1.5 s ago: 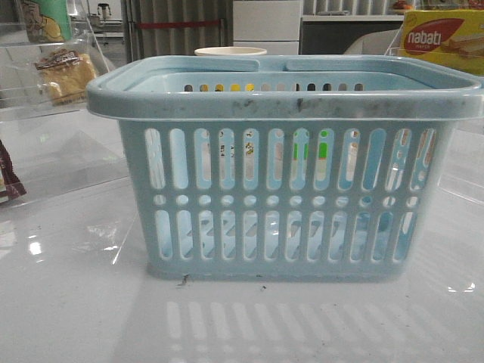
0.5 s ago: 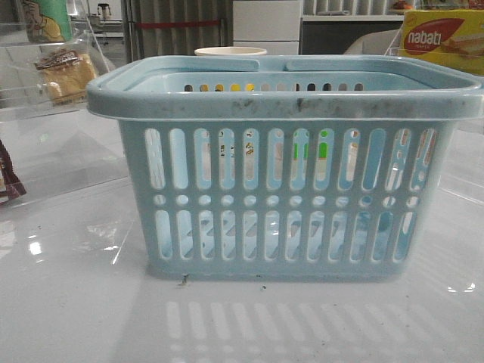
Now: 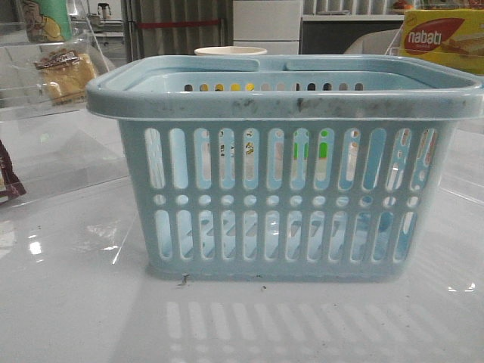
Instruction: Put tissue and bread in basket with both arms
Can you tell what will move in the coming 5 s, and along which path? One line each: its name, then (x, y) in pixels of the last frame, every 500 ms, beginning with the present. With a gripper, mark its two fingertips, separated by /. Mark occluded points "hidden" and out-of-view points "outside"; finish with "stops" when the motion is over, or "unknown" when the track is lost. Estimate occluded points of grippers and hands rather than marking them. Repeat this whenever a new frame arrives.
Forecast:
black tissue pack: hidden hidden hidden hidden hidden hidden hidden hidden (352, 5) (331, 35) (326, 105)

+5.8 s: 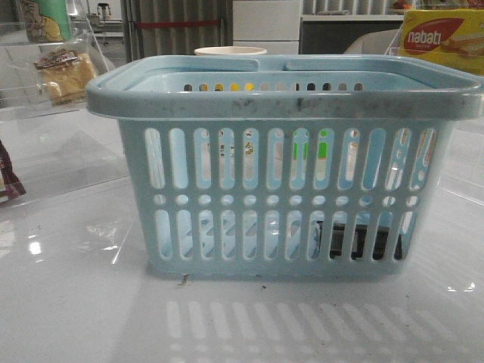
bread in clear wrapper: (67, 74) (67, 74) (67, 74) (67, 74) (67, 74) (67, 74) (68, 74) (69, 74) (68, 66) (56, 23) hidden
left gripper: outside outside outside outside (36, 36)/(0, 34) (65, 66)/(11, 65) (70, 78)/(25, 78) (64, 81)/(38, 82) (57, 70)/(40, 71) (39, 19)/(20, 17) outside

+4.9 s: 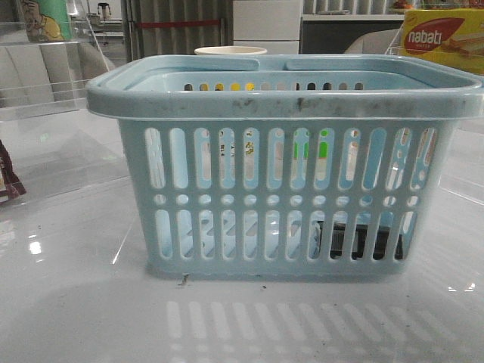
bread in clear wrapper: hidden hidden hidden (261, 75) (248, 153) (231, 195) stops
left gripper: outside outside outside (242, 72)/(226, 71) (248, 125)/(228, 126) (258, 107)/(215, 103) (253, 62)/(218, 48) outside outside outside outside

